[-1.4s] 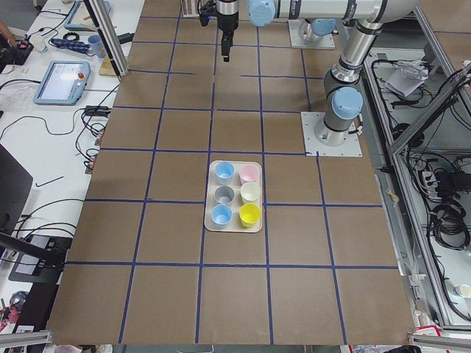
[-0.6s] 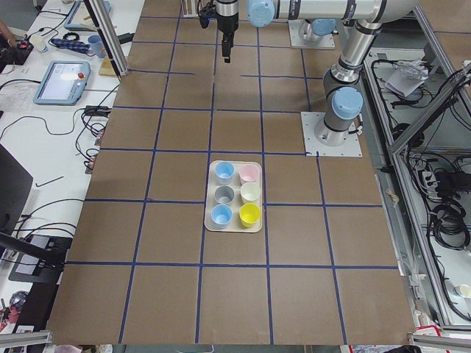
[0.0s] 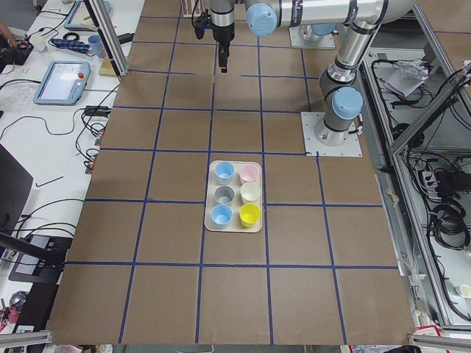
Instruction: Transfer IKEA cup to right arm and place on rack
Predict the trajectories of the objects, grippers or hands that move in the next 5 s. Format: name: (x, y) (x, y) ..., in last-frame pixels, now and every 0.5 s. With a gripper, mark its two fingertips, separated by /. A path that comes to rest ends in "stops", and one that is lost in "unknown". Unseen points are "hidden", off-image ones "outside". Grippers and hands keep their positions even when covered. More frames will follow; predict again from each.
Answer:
light blue cup: (224, 173) (224, 173) (224, 173) (224, 173) (224, 173) (225, 173) (225, 173) (224, 169) (215, 142) (206, 115) (202, 83)
robot's left gripper: (224, 73)/(226, 58) (221, 95)/(224, 78) (220, 126)/(227, 108) (215, 157)/(225, 142) (212, 173)/(223, 161) (211, 181)/(221, 169) (215, 182)/(224, 170) (220, 180)/(223, 177) (216, 176)/(216, 175) (201, 142)/(201, 142) (199, 91)/(199, 91)

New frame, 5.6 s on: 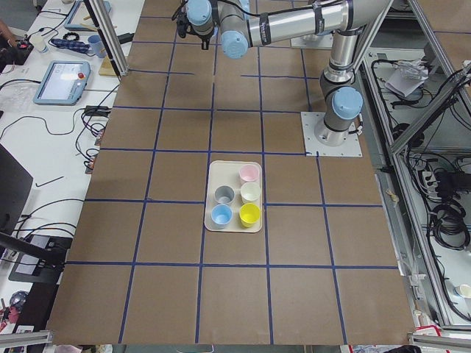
light blue cup: (208, 31) (213, 6) hidden hidden hidden hidden hidden hidden hidden hidden hidden
robot's left gripper: (207, 42)/(207, 41) (215, 10)/(215, 9) (225, 1)/(225, 1) outside outside outside outside outside outside outside outside

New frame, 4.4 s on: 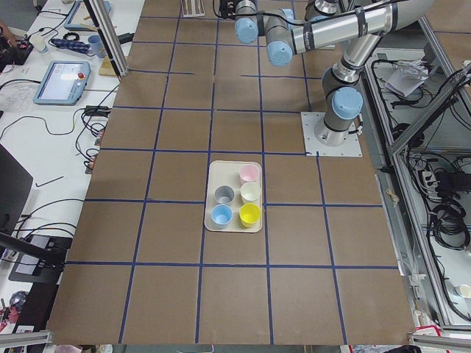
robot's left gripper: outside outside outside (244, 1)/outside (237, 21)/outside (228, 45)/(224, 23) (225, 67)/(222, 50) (226, 71)/(226, 57) stops

